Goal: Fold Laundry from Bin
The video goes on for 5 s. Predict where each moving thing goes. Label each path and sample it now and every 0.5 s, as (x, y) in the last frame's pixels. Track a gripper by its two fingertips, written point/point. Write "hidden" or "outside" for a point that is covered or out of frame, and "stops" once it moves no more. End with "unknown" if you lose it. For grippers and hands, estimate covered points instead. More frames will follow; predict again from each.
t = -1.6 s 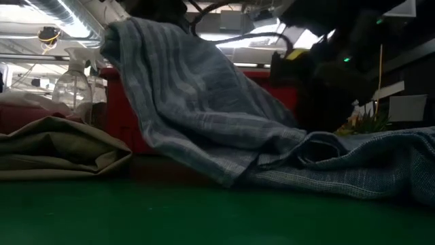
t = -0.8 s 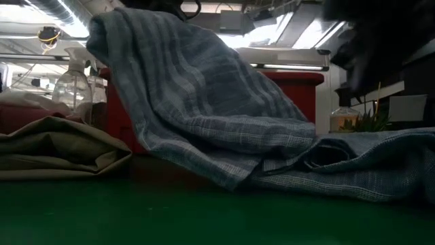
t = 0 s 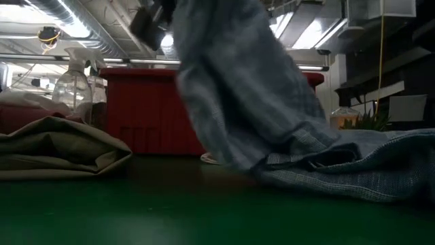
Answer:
blue striped cloth: (289, 122) (300, 122) (320, 120) (367, 116) (380, 128) (385, 123) (404, 126) (404, 136) (408, 128) (406, 135) (406, 135)
left gripper: (207, 8)/(213, 3) (255, 9)/(260, 4) (309, 17)/(314, 12) (380, 51)/(385, 46) (403, 78)/(408, 73) (406, 75)/(412, 70) (428, 68)/(434, 63) (425, 85)/(432, 78) outside outside outside

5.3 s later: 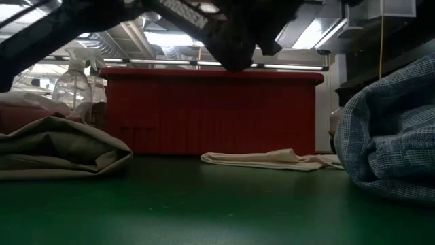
blue striped cloth: (406, 135) (406, 135) (406, 135) (406, 135) (406, 135) (406, 135) (406, 135) (409, 148) (400, 161) (383, 145) (381, 142)
left gripper: outside outside outside outside outside outside outside outside (383, 154)/(398, 153) (319, 101)/(329, 99) (388, 54)/(397, 51)

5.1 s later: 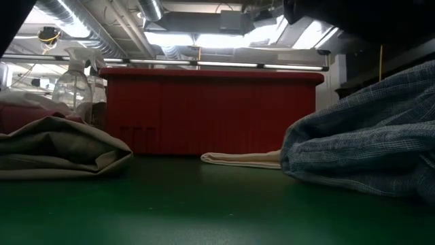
blue striped cloth: (381, 142) (381, 142) (381, 142) (380, 143) (379, 144) (379, 144) (379, 144) (379, 144) (379, 144) (379, 144) (399, 147)
left gripper: (408, 46)/(418, 42) (374, 60)/(384, 57) (339, 93)/(351, 90) (326, 131)/(341, 128) (346, 135)/(364, 133) (358, 133)/(377, 129) (364, 131)/(384, 127) (364, 131)/(384, 127) (364, 130)/(385, 126) (367, 130)/(387, 126) (378, 121)/(406, 116)

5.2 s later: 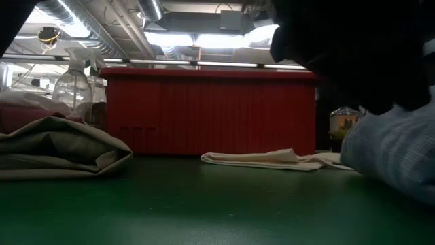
blue striped cloth: (409, 148) (409, 148) (409, 145) (403, 155) (386, 150) (367, 146) (368, 141) (374, 127) (376, 130) (378, 133) (379, 136)
left gripper: (384, 117)/(416, 112) (396, 109)/(425, 103) (418, 61)/(434, 54) (375, 141)/(396, 139) (332, 143)/(356, 141) (303, 118)/(324, 116) (306, 101)/(320, 98) (304, 109)/(318, 105) (312, 95)/(328, 87) (320, 81)/(338, 69) (342, 62)/(363, 47)

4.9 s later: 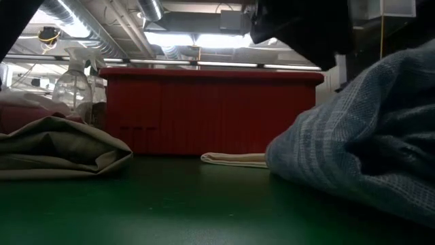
blue striped cloth: (379, 136) (380, 138) (382, 142) (384, 146) stops
left gripper: (326, 70)/(347, 54) (380, 49)/(405, 36) (387, 71)/(417, 58) (394, 92)/(428, 80) (392, 102)/(424, 92) (377, 97)/(406, 79) outside outside (185, 27)/(180, 0) (221, 44)/(229, 8) (226, 64)/(235, 19)

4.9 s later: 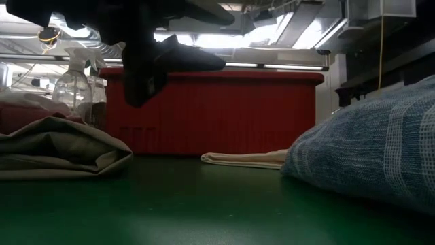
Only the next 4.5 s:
blue striped cloth: (385, 146) (385, 146) (385, 146) (384, 146) (380, 148) (374, 148) (374, 140) (368, 134) (344, 108) (319, 82)
left gripper: (226, 64)/(235, 20) (226, 63)/(237, 14) (226, 72)/(239, 24) (231, 67)/(240, 18) (242, 81)/(257, 30) (264, 161)/(299, 111) (284, 175)/(310, 136) (285, 151)/(293, 139) (241, 91)/(248, 81) (197, 31)/(203, 22)

